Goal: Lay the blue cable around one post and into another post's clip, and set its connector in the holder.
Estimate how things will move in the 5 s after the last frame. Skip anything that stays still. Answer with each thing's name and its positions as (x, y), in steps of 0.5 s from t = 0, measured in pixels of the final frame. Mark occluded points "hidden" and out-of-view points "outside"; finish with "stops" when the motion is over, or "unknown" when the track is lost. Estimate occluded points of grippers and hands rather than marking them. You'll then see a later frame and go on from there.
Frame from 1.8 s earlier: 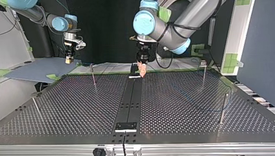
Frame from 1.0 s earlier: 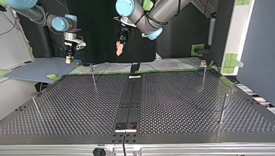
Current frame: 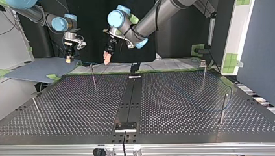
robot's left gripper: (107, 57) (105, 56) (107, 59) (110, 58) (117, 53) (116, 45) (113, 55) (111, 55) (108, 56) (104, 60) (107, 62)

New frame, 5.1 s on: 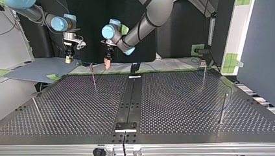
blue cable: (174, 85) (173, 84) (173, 84) (173, 84) (172, 84) (172, 83) (171, 84) (170, 85) (169, 85) (168, 85) (167, 84)
robot's left gripper: (107, 62) (111, 64) (112, 67) (109, 68) (111, 65) (110, 63) (111, 64) (112, 64) (111, 69) (112, 68) (110, 66)
robot's right gripper: (69, 60) (66, 61) (66, 62) (66, 61) (65, 60) (61, 60) (63, 60) (61, 64) (59, 65) (57, 64) (53, 62)

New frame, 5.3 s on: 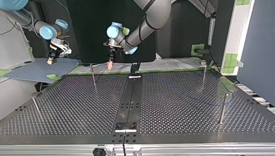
robot's left gripper: (110, 65) (110, 67) (111, 68) (111, 67) (112, 68) (113, 69) (114, 69) (112, 69) (111, 66) (107, 62) (103, 59)
robot's right gripper: (52, 61) (51, 62) (50, 64) (51, 66) (57, 65) (55, 66) (56, 65) (56, 65) (57, 66) stops

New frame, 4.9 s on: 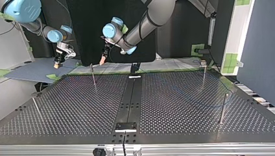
robot's left gripper: (104, 59) (103, 60) (104, 59) (103, 59) (103, 59) (103, 59) (104, 59) (108, 62) (114, 63) (121, 64) (131, 72)

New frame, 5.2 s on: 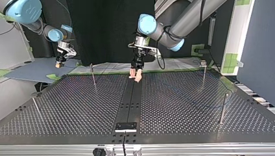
robot's left gripper: (136, 74) (149, 72) (158, 66) (172, 59) (183, 57) (194, 67) (216, 75) (223, 81) (225, 86) (232, 96) (233, 101)

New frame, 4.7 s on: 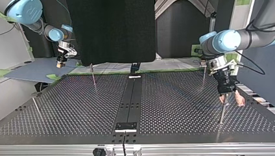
blue cable: (166, 84) (165, 84) (164, 84) (163, 84) (161, 84) (158, 83) (155, 83) (153, 84) (151, 84) stops
robot's left gripper: (230, 99) (235, 101) (229, 100) (229, 102) (225, 103) (219, 103) (213, 104) stops
robot's right gripper: (61, 65) (59, 65) (56, 69) (53, 70) (48, 70) (44, 72) (38, 79) (26, 83) (25, 81) (31, 85) (29, 88)

